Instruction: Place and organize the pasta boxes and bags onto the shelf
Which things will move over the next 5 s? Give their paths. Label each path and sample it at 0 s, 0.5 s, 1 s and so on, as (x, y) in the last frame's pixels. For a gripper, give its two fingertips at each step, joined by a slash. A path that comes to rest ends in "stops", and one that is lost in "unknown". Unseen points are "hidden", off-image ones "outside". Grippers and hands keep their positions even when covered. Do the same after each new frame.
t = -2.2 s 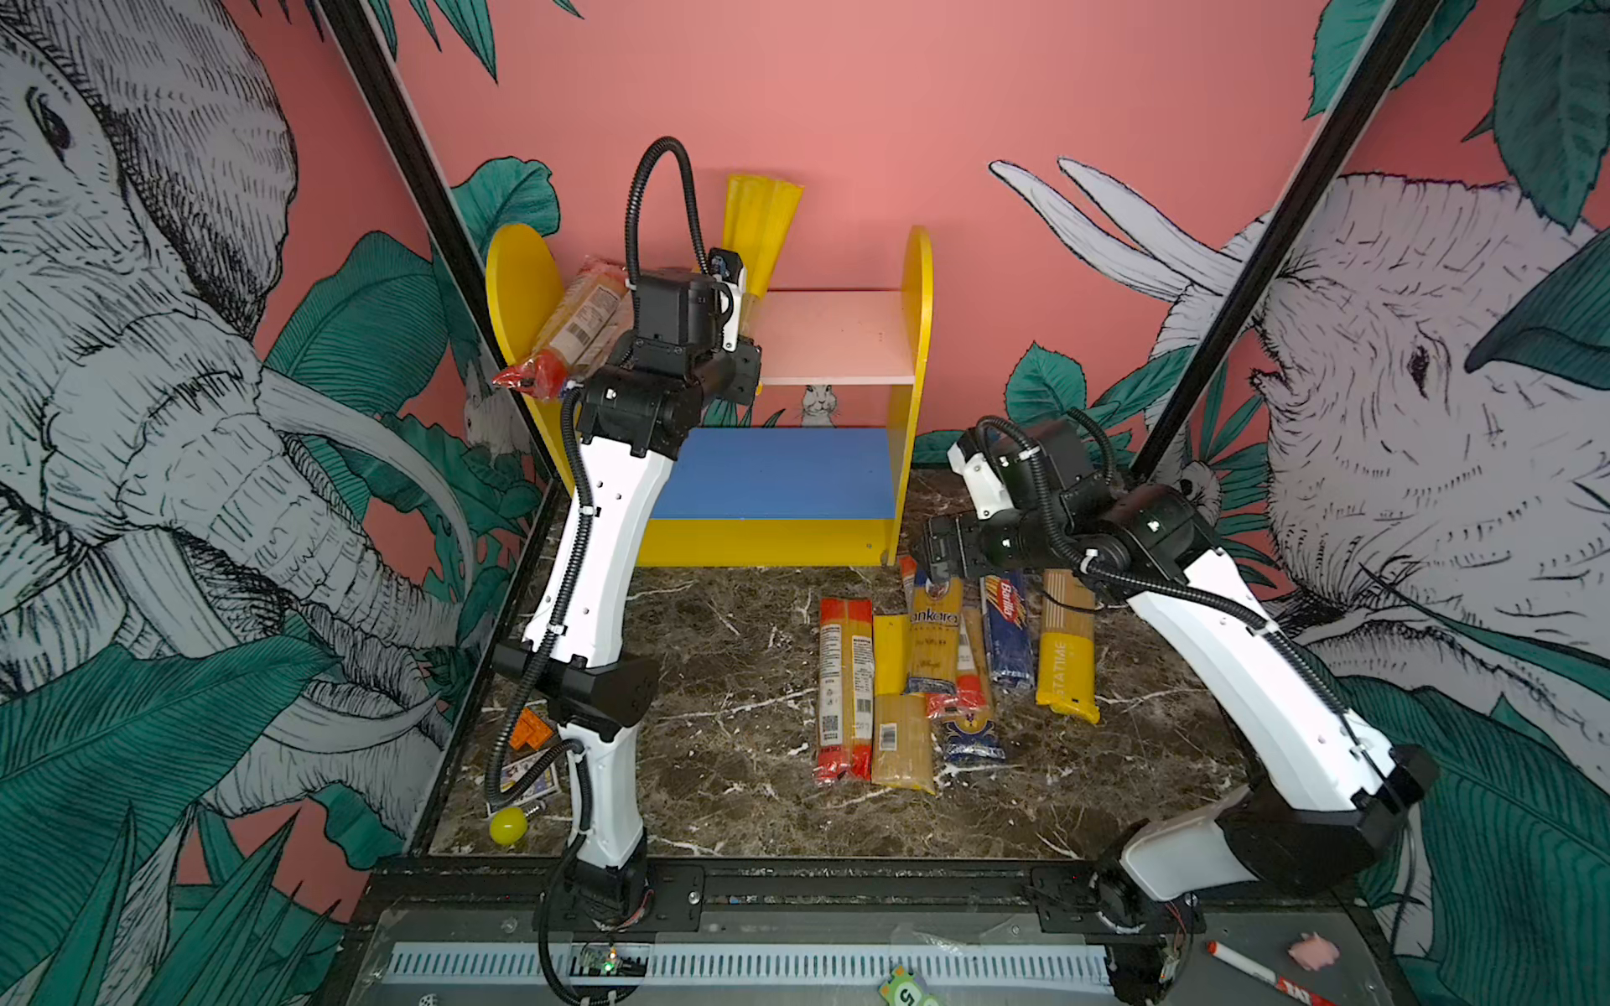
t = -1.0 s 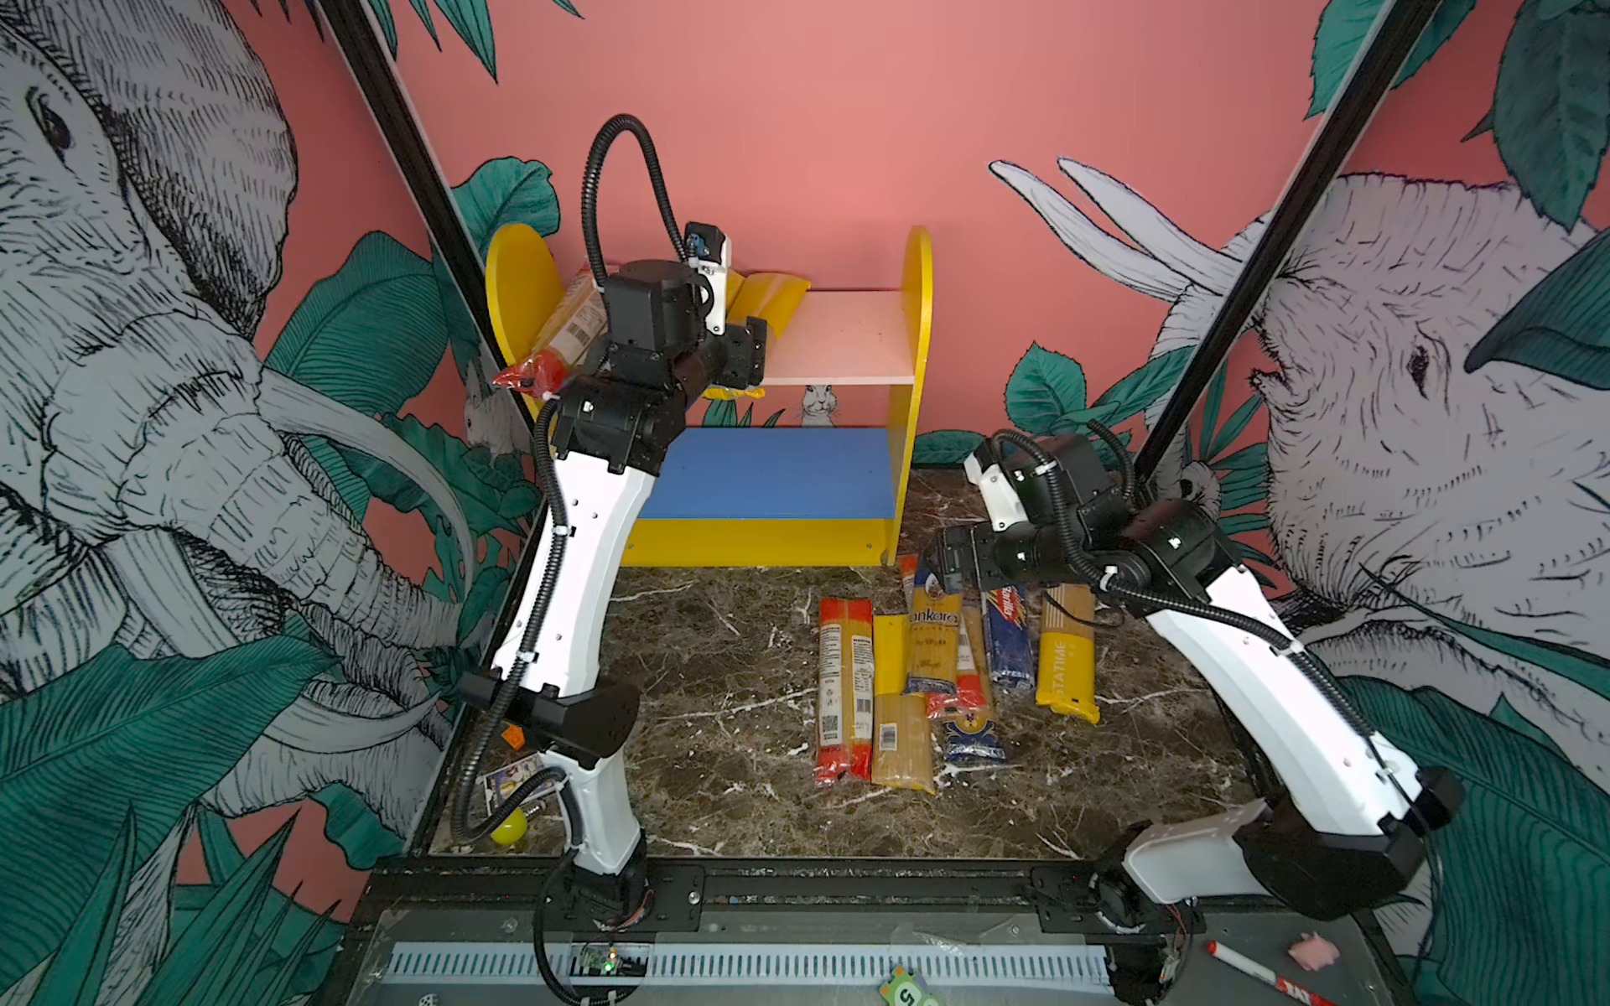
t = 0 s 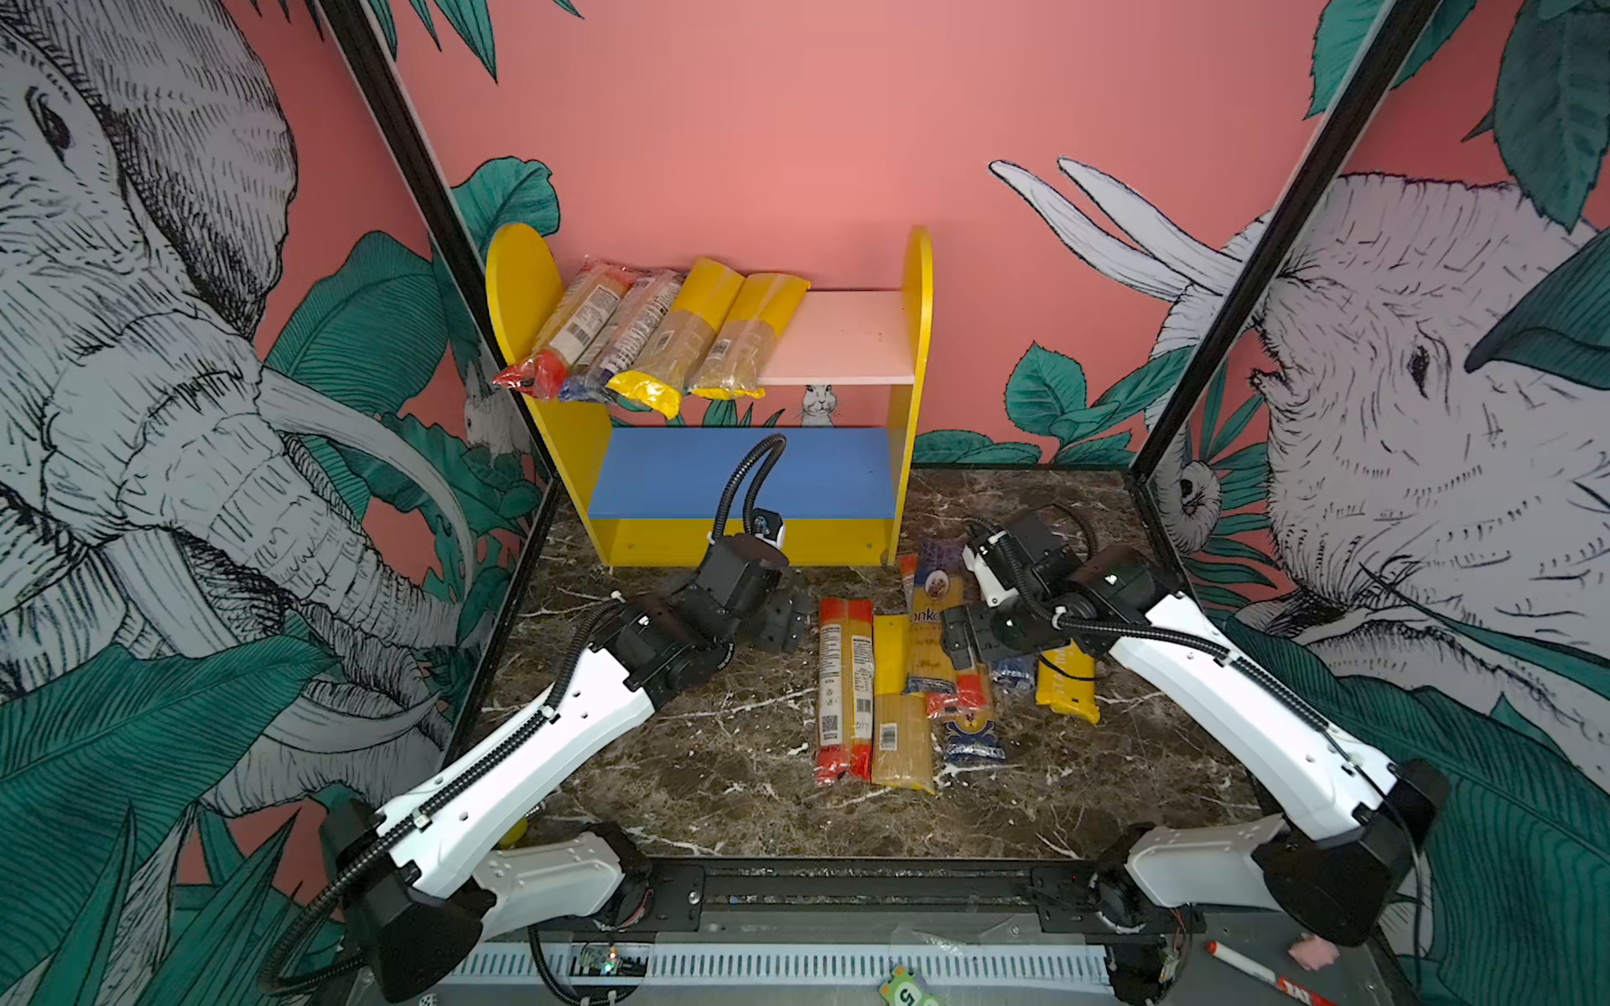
blue and yellow Ankara spaghetti bag: (933, 619) (933, 619) (934, 619) (938, 619) (956, 621) (969, 609) (976, 548) (957, 469) (894, 403) (858, 318) (860, 271)
robot's left gripper: (743, 589)/(803, 603) (718, 571)/(788, 597) (714, 558)/(782, 585) (715, 553)/(783, 583) (710, 552)/(778, 581) (697, 559)/(767, 583) (705, 544)/(775, 565) (710, 530)/(780, 551) (711, 520)/(782, 542) (719, 505)/(788, 531) (724, 486)/(791, 514)
robot's right gripper: (939, 642)/(1002, 632) (903, 649)/(965, 645) (895, 655)/(954, 651) (915, 662)/(943, 660) (924, 677)/(943, 677) (963, 672)/(983, 672) (979, 627)/(999, 625) (964, 561)/(983, 557) (908, 506)/(927, 500) (866, 413)/(885, 404) (854, 373)/(874, 366)

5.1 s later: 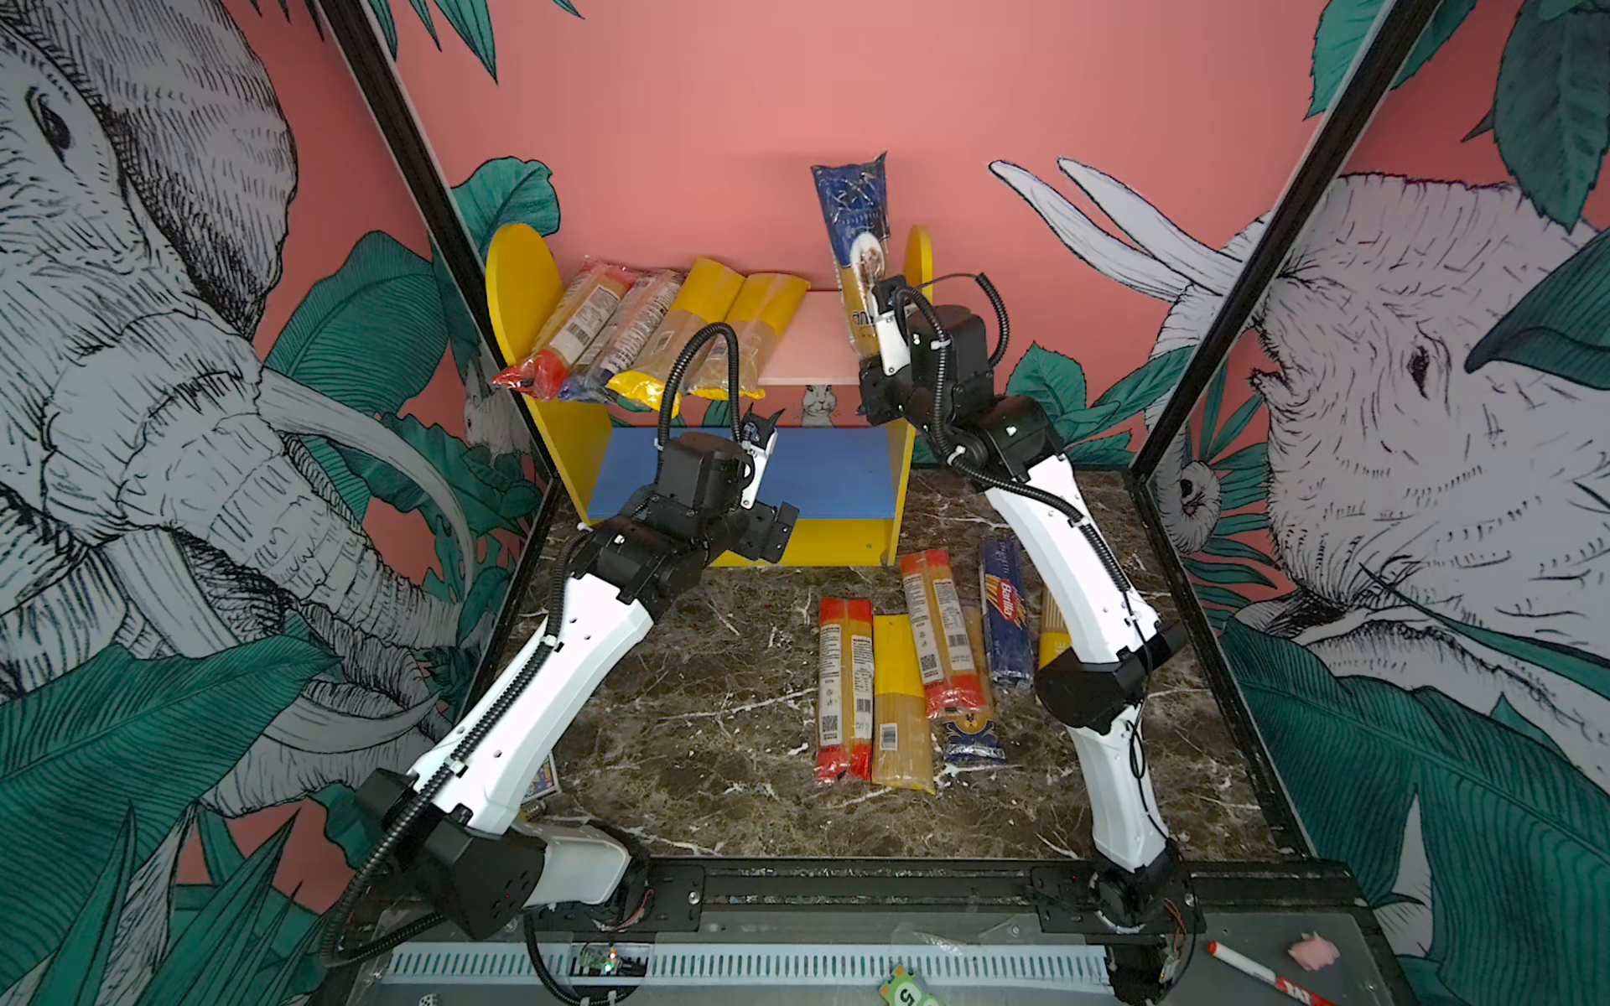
blue and yellow Ankara spaghetti bag: (860, 259) (887, 250) (867, 319) (864, 331) (867, 336) (866, 337) (863, 335) (856, 332) (855, 332) (860, 330) (871, 332)
robot's right gripper: (866, 358)/(887, 353) (878, 344)/(902, 340) (858, 330)/(905, 324) (861, 337)/(910, 332) (873, 359)/(924, 355) (858, 375)/(909, 371) (857, 376)/(891, 375) (849, 376)/(878, 376) (855, 373)/(872, 374) (864, 373)/(879, 374) (877, 373)/(892, 375)

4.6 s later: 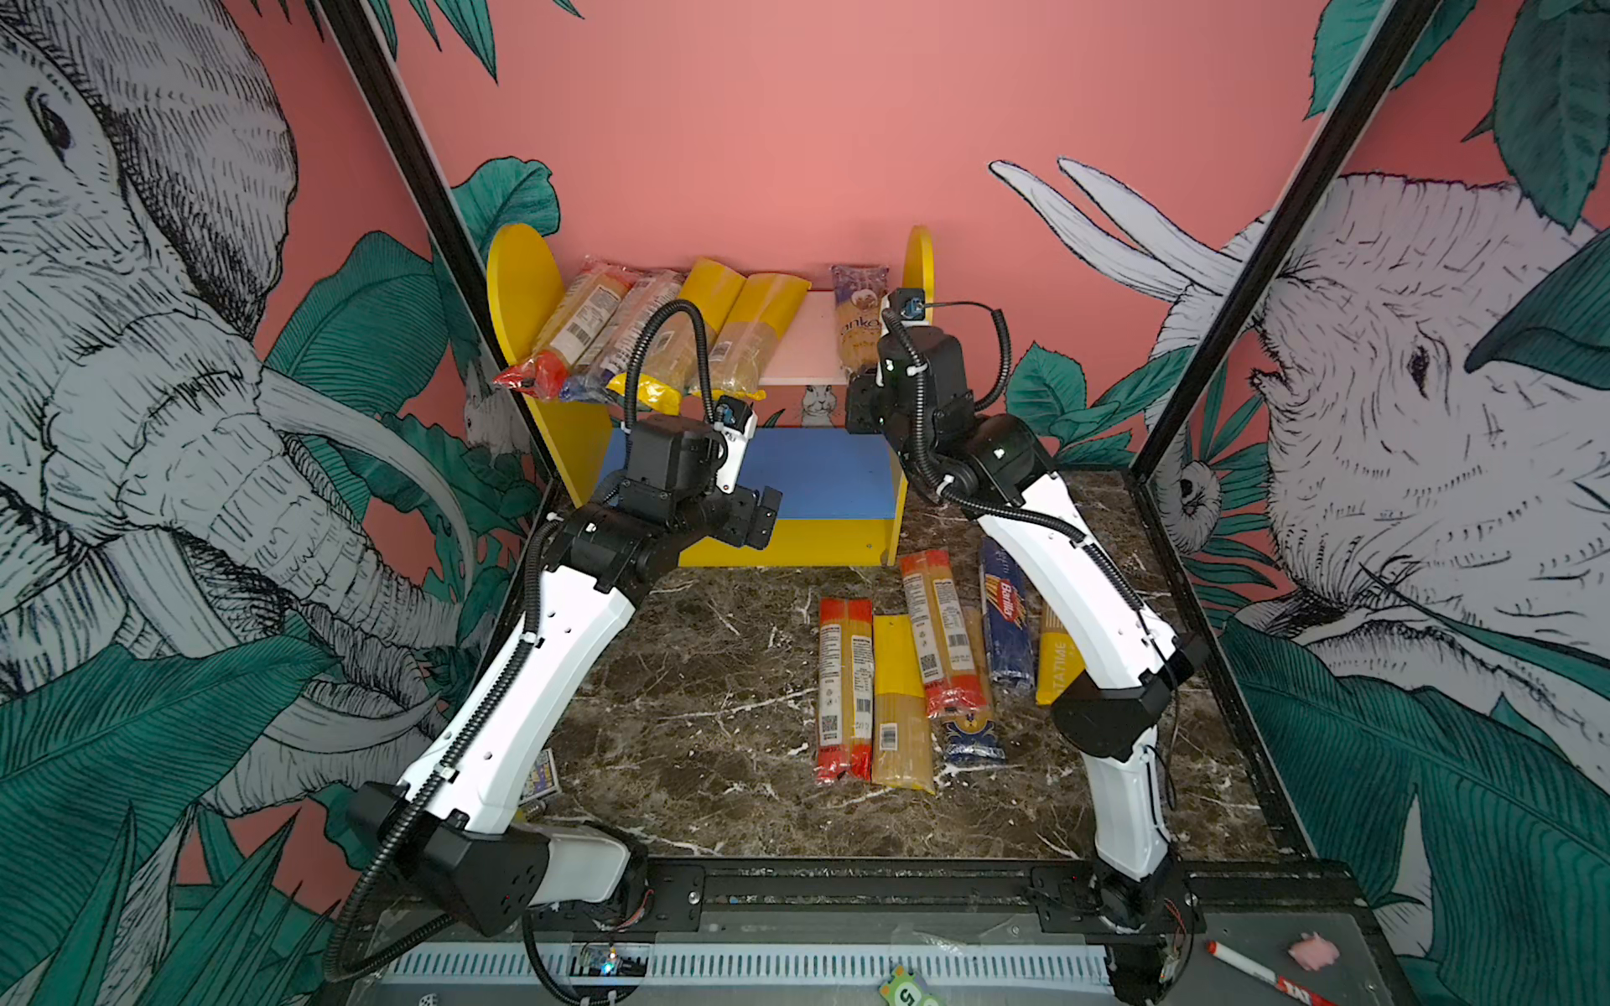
robot's left gripper: (713, 473)/(779, 497) (713, 473)/(780, 497) (713, 472)/(779, 496) (713, 483)/(781, 504) (785, 629)/(849, 654) (796, 732)/(860, 747) (810, 754)/(873, 762) (755, 747)/(819, 742) (780, 722)/(843, 731) (780, 709)/(840, 721) (801, 698)/(858, 710)
robot's right gripper: (865, 373)/(881, 374) (876, 374)/(897, 376) (851, 395)/(923, 395) (897, 393)/(975, 393) (995, 499)/(1075, 499) (1045, 580)/(1120, 582) (1063, 596)/(1139, 597) (1046, 593)/(1123, 590) (1022, 595)/(1096, 591) (971, 612)/(1039, 607) (961, 612)/(1029, 607)

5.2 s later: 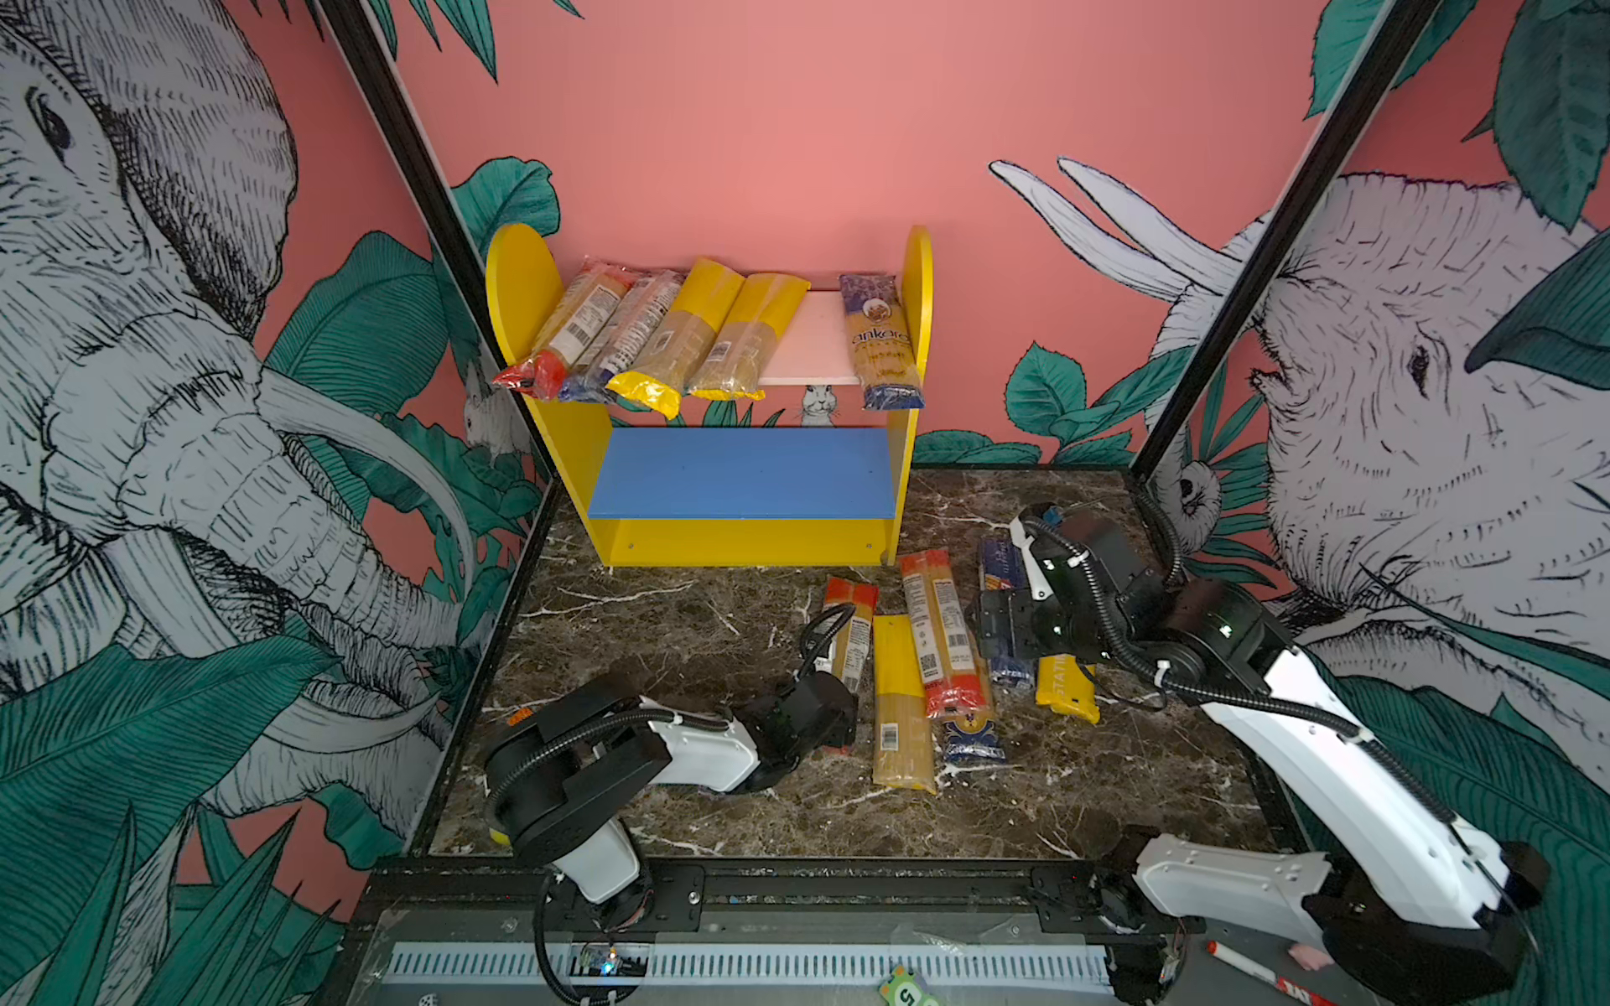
red spaghetti bag: (838, 659) (844, 659) (811, 672) (776, 636) (759, 583) (780, 503) (830, 371) (819, 270) (813, 283) (820, 294) (818, 319)
robot's left gripper: (817, 695)/(858, 703) (842, 695)/(853, 696) (793, 720)/(804, 723) (755, 692)/(768, 696) (720, 642)/(734, 647) (737, 571)/(752, 578) (796, 450)/(813, 458) (783, 334)/(800, 338) (789, 342)/(804, 343) (805, 342)/(819, 343) (793, 297)/(842, 299)
robot's right gripper: (967, 614)/(1035, 608) (975, 618)/(1045, 612) (971, 609)/(1037, 604) (966, 607)/(1029, 603) (954, 603)/(1017, 599) (962, 589)/(1024, 586) (977, 568)/(1042, 566) (986, 542)/(1053, 544) (986, 528)/(1054, 535) (996, 521)/(1063, 531) (1007, 522)/(1073, 534)

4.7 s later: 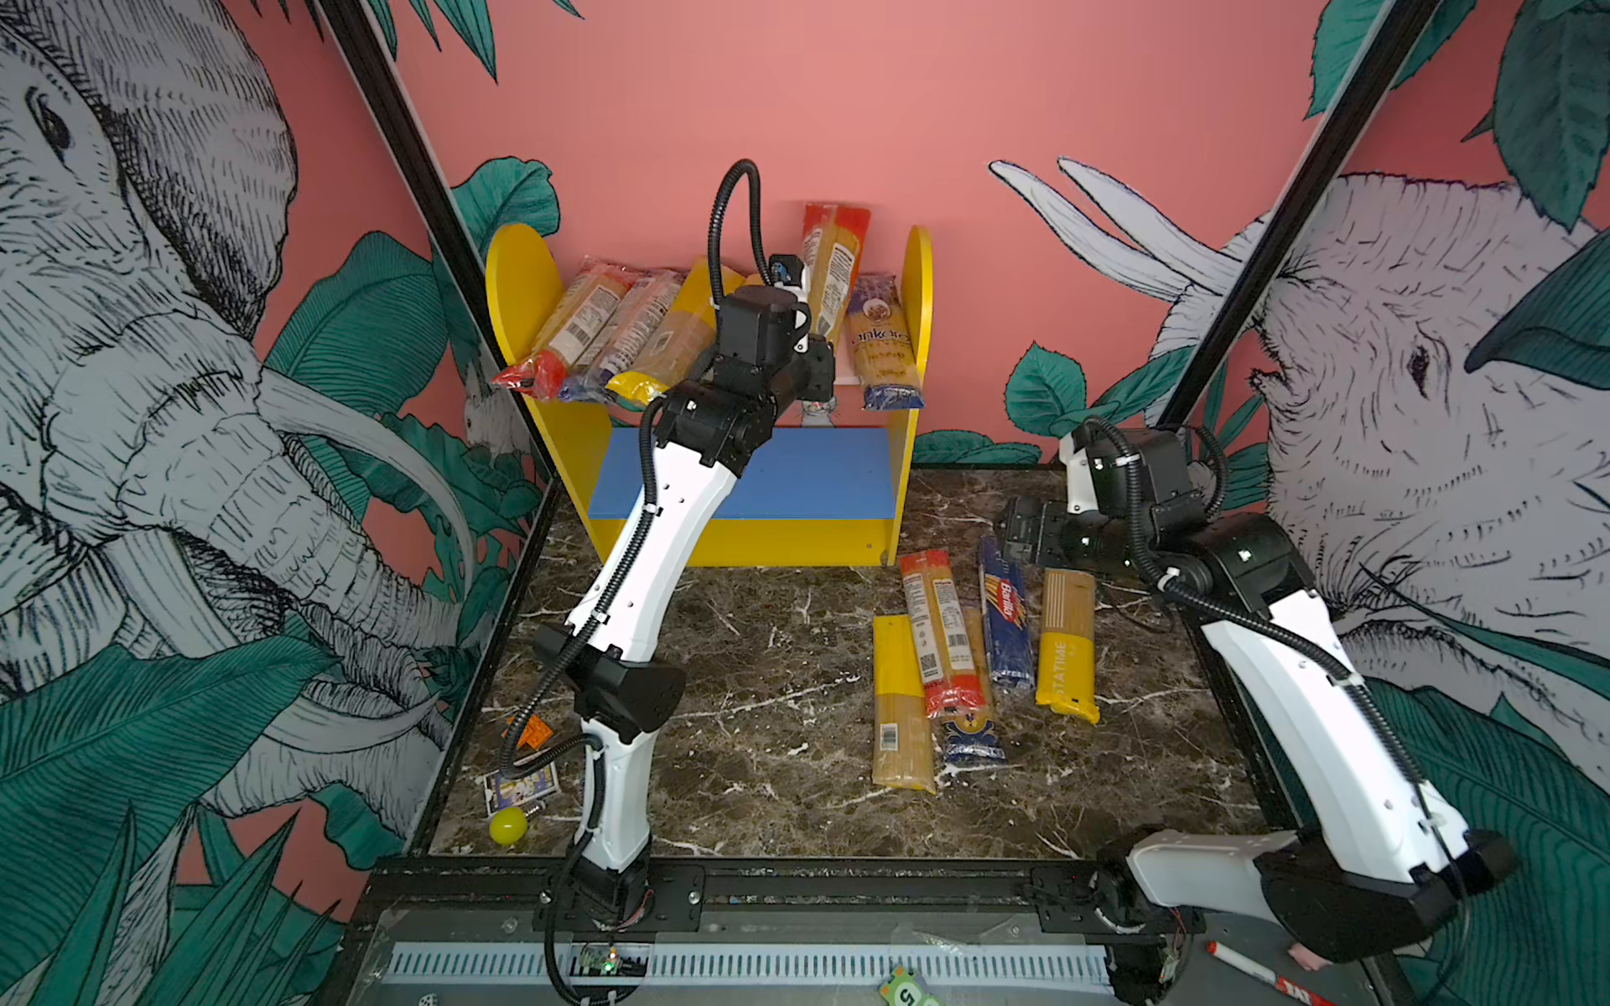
red spaghetti bag: (823, 292) (815, 337) stops
robot's left gripper: (805, 338)/(822, 339) (796, 296)/(844, 298) (804, 316)/(863, 323) (793, 459)/(854, 473) (824, 641)/(880, 662) (861, 691)/(914, 710) (882, 736)/(937, 755) (878, 743)/(936, 759) (885, 742)/(942, 755) (887, 741)/(936, 751) (899, 739)/(916, 741)
robot's right gripper: (997, 521)/(1064, 531) (1010, 525)/(1077, 537) (1018, 540)/(1085, 554) (1032, 576)/(1099, 589) (1018, 593)/(1083, 603) (1035, 615)/(1102, 623) (1059, 668)/(1126, 671) (1077, 708)/(1145, 704) (1065, 701)/(1135, 698) (1055, 704)/(1122, 699) (1041, 693)/(1106, 689)

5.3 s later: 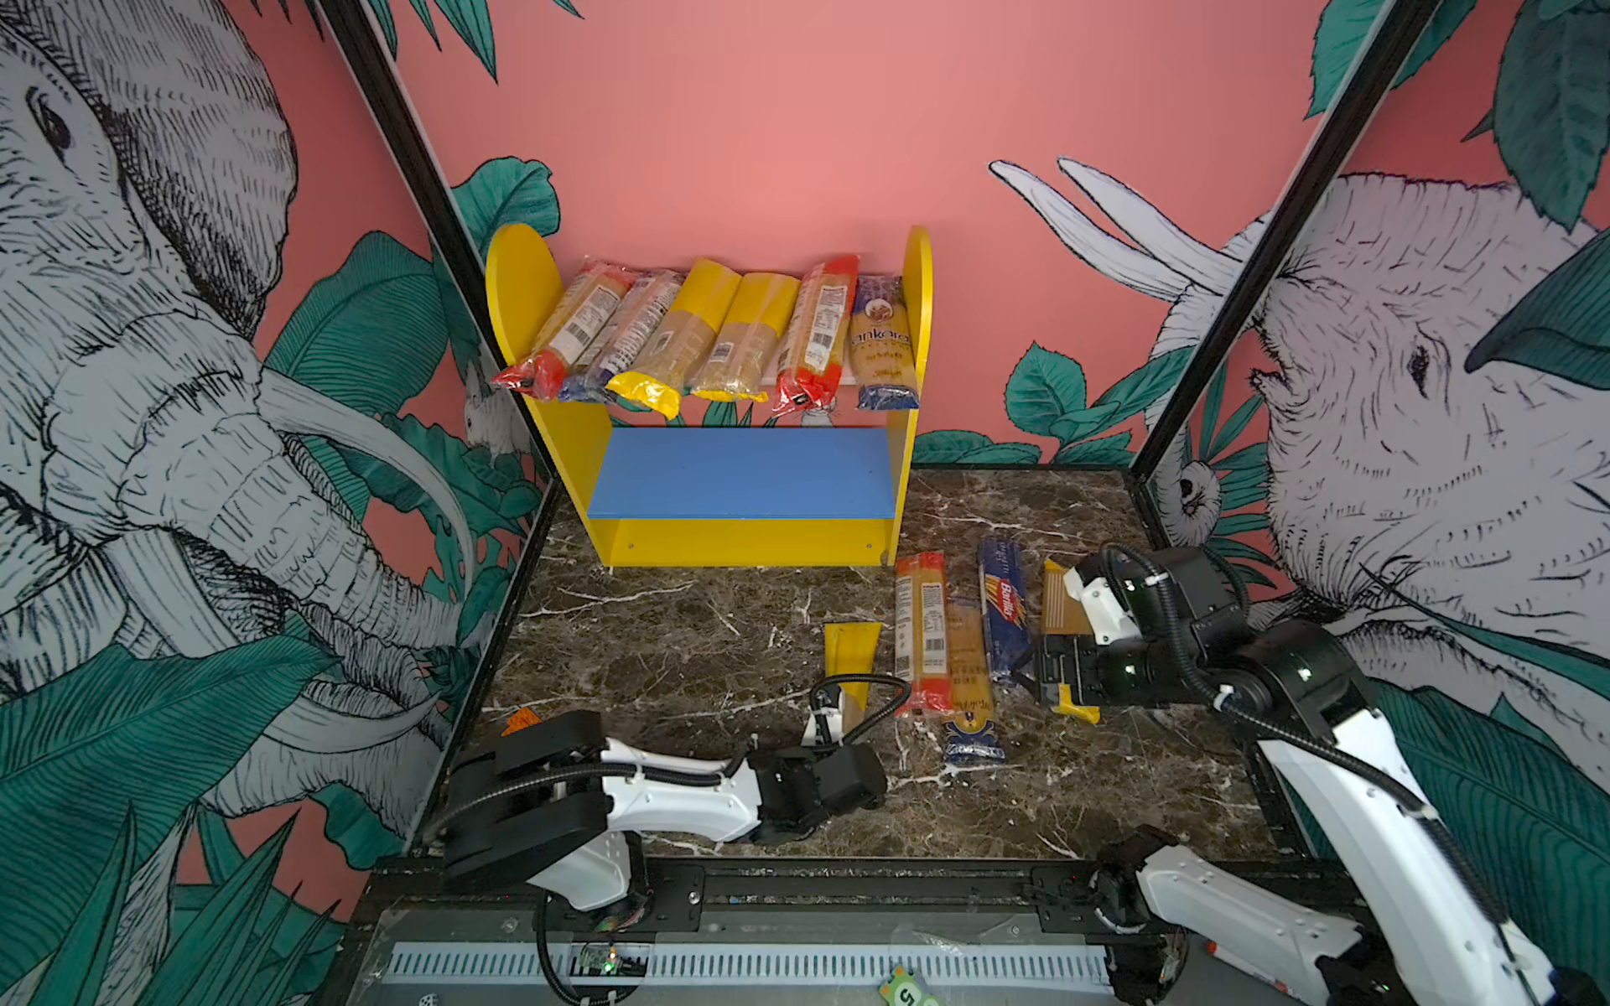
yellow spaghetti bag: (848, 704) (777, 664) (738, 590) (679, 528) (672, 463) stops
robot's left gripper: (837, 747)/(854, 749) (770, 716)/(787, 719) (711, 641)/(730, 643) (673, 567)/(691, 567) (654, 510)/(670, 509) (646, 492)/(662, 492) (624, 486)/(667, 488) (610, 497)/(667, 499) (648, 546)/(709, 551) (740, 611)/(801, 626) (805, 620)/(865, 635)
robot's right gripper: (1011, 668)/(1072, 671) (968, 623)/(1023, 630) (933, 578)/(984, 587) (922, 543)/(973, 554) (917, 515)/(971, 530) (903, 498)/(957, 516) (893, 502)/(949, 517) (915, 538)/(973, 551) (959, 585)/(1021, 592) (1002, 643)/(1063, 647) (1037, 669)/(1099, 677)

